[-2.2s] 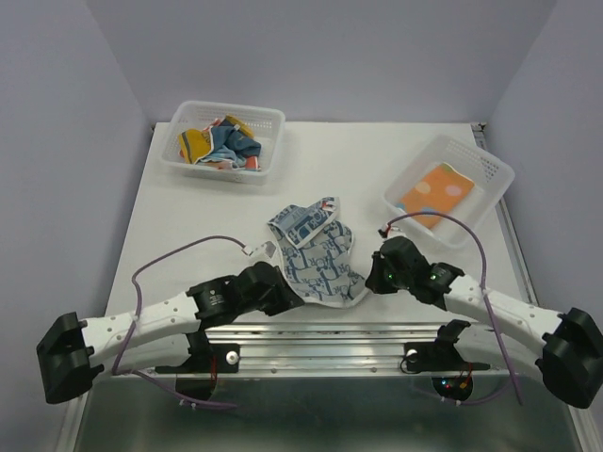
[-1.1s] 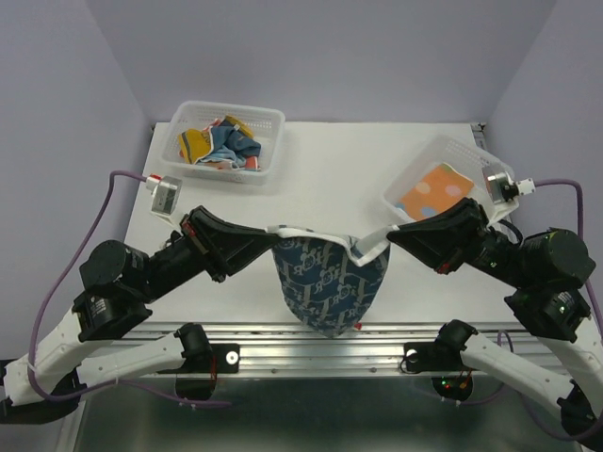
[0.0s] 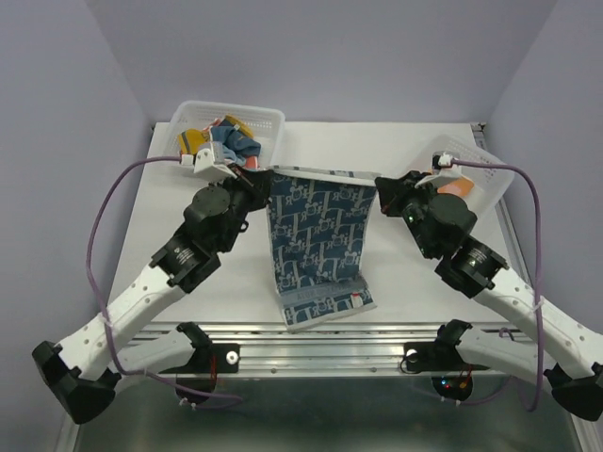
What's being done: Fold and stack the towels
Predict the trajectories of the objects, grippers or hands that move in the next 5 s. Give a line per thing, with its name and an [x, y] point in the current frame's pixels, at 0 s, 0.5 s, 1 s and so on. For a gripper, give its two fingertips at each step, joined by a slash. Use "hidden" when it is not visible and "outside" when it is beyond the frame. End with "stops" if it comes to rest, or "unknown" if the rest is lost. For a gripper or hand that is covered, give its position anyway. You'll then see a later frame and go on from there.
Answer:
blue and white patterned towel: [320, 243] [328, 228] [324, 225] [326, 238] [326, 251] [326, 254] [327, 257] stops
robot's left gripper: [271, 171]/[271, 171] [275, 158]/[275, 158] [275, 149]/[275, 149] [277, 195]/[277, 195] [279, 236]/[279, 236] [281, 272]/[281, 272] [286, 284]/[286, 284] [275, 290]/[296, 281] [268, 230]/[295, 223] [274, 221]/[294, 218] [279, 216]/[289, 215]
robot's right gripper: [381, 175]/[381, 175] [370, 162]/[370, 162] [365, 146]/[365, 146] [366, 183]/[366, 183] [368, 237]/[368, 237] [369, 264]/[369, 264] [373, 274]/[373, 274] [363, 288]/[386, 296] [353, 237]/[380, 240] [348, 214]/[377, 214] [348, 212]/[376, 213]

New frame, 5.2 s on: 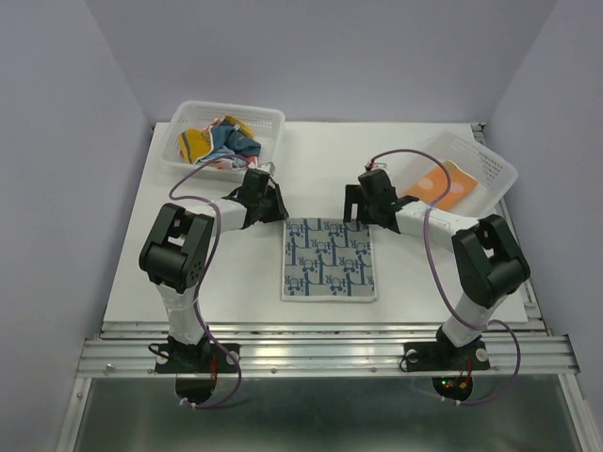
blue and white patterned towel: [329, 260] [329, 260] [329, 260] [329, 260] [329, 260] [329, 265] [330, 274] [330, 277] [330, 278] [330, 277] [328, 272]
robot's left gripper: [284, 216]/[288, 215] [287, 218]/[287, 218] [290, 216]/[290, 216] [283, 221]/[293, 219] [288, 221]/[288, 221] [286, 235]/[286, 235] [290, 266]/[290, 266] [288, 274]/[288, 274] [270, 287]/[292, 281] [261, 275]/[285, 269] [255, 274]/[280, 267]
robot's right gripper: [348, 214]/[375, 215] [350, 214]/[373, 217] [353, 217]/[372, 219] [357, 220]/[369, 222] [364, 222]/[365, 223] [368, 233]/[368, 233] [372, 268]/[372, 268] [372, 289]/[373, 289] [367, 295]/[385, 300] [363, 287]/[377, 288] [369, 272]/[369, 272]

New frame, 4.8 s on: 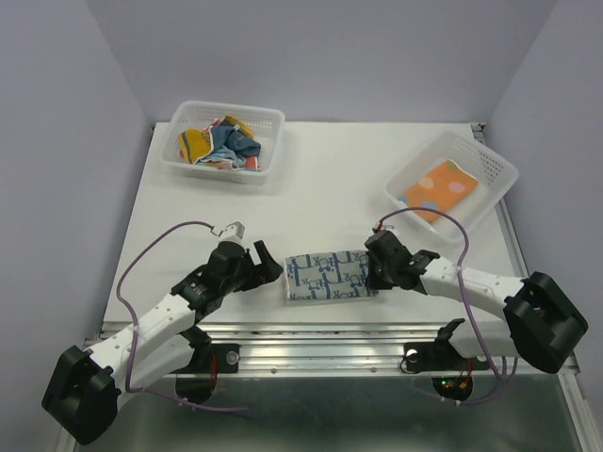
blue and white patterned towel: [330, 277] [337, 257] [369, 227] [399, 208] [418, 200] [428, 191] [430, 187] [433, 188] stops
robot's left gripper: [256, 276]/[281, 268] [254, 275]/[279, 267] [250, 273]/[276, 264] [244, 275]/[271, 265] [239, 273]/[266, 263] [236, 272]/[263, 261] [235, 272]/[262, 260] [235, 260]/[262, 247] [201, 174]/[229, 158] [207, 139]/[236, 137] [215, 133]/[233, 134]
robot's right gripper: [369, 282]/[369, 282] [372, 242]/[372, 242] [410, 200]/[410, 200] [436, 172]/[436, 172] [454, 166]/[454, 166] [456, 165]/[456, 165] [463, 160]/[463, 160] [450, 173]/[474, 153] [414, 122]/[448, 116] [383, 194]/[412, 197] [386, 191]/[416, 194]

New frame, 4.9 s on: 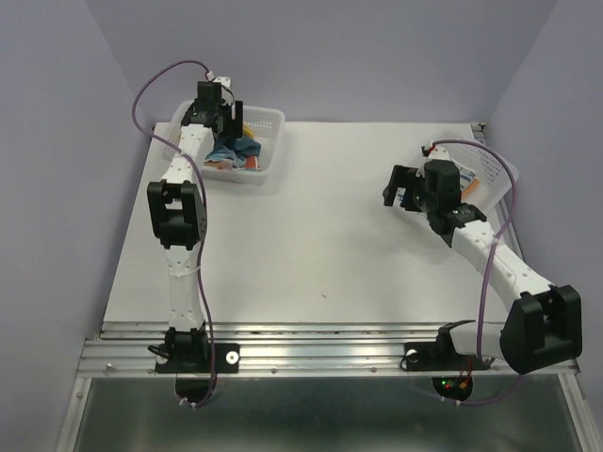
blue and yellow tiger towel: [220, 140] [220, 140] [224, 115] [268, 113] [321, 191] [309, 254] [309, 254] [311, 252] [301, 264] [301, 261] [297, 255]
robot's left gripper: [212, 131]/[237, 132] [224, 133]/[224, 133] [208, 61]/[208, 61] [264, 49]/[264, 49] [315, 165]/[315, 165] [218, 218]/[246, 207] [267, 261]/[292, 253] [269, 261]/[293, 252] [286, 215]/[312, 210] [294, 248]/[320, 250] [310, 297]/[336, 309]
robot's right gripper: [386, 191]/[415, 194] [387, 192]/[416, 195] [392, 194]/[422, 198] [397, 198]/[426, 201] [406, 203]/[436, 206] [371, 220]/[397, 219] [335, 230]/[363, 225] [321, 224]/[347, 219] [324, 268]/[350, 263] [345, 251]/[375, 253] [357, 257]/[376, 259]

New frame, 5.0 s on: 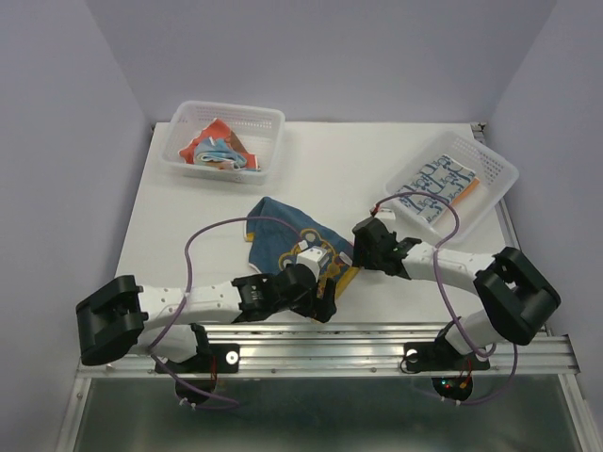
blue and yellow tiger towel: [297, 255] [297, 255] [297, 255] [296, 254] [299, 254] [316, 257] [333, 260] [342, 259] [347, 255] [339, 242] [337, 238]
robot's left gripper: [310, 297]/[336, 309] [316, 301]/[340, 315] [316, 310]/[334, 322] [311, 310]/[319, 314] [311, 303]/[311, 303] [301, 217]/[301, 217] [303, 219]/[303, 219] [305, 232]/[305, 232] [300, 183]/[300, 183] [297, 152]/[297, 152] [292, 141]/[292, 141]
robot's right gripper: [357, 257]/[376, 259] [358, 252]/[363, 252] [359, 252]/[360, 252] [358, 253]/[359, 253] [358, 245]/[358, 245] [370, 193]/[370, 193] [383, 183]/[383, 182] [405, 211]/[405, 210] [392, 179]/[392, 179] [380, 166]/[381, 166] [370, 147]/[371, 147]

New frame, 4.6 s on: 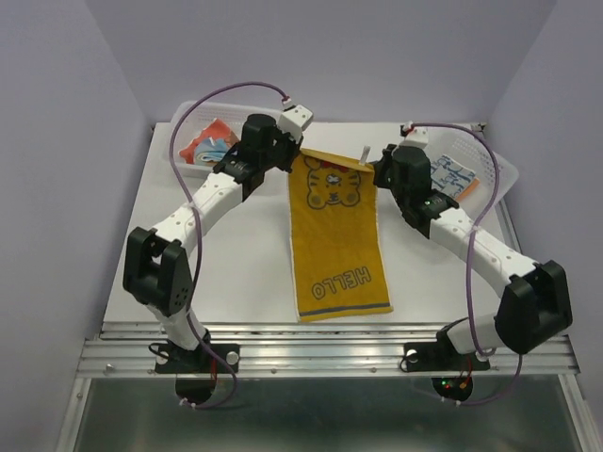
blue and yellow tiger towel: [338, 237] [337, 238] [335, 238] [335, 248] [336, 252] [336, 254] [335, 257] stops
robot's left gripper: [298, 150]/[298, 150] [291, 143]/[291, 143] [296, 174]/[296, 174] [301, 216]/[301, 216] [300, 245]/[300, 245] [305, 264]/[305, 264] [302, 286]/[302, 286] [285, 292]/[311, 300] [278, 249]/[309, 252] [272, 215]/[301, 216] [281, 217]/[298, 218]
robot's right gripper: [378, 163]/[379, 163] [368, 146]/[369, 146] [372, 166]/[372, 166] [374, 214]/[374, 215] [377, 246]/[377, 246] [377, 266]/[378, 266] [376, 282]/[376, 282] [367, 286]/[381, 292] [359, 259]/[383, 263] [355, 226]/[383, 230] [358, 223]/[386, 228]

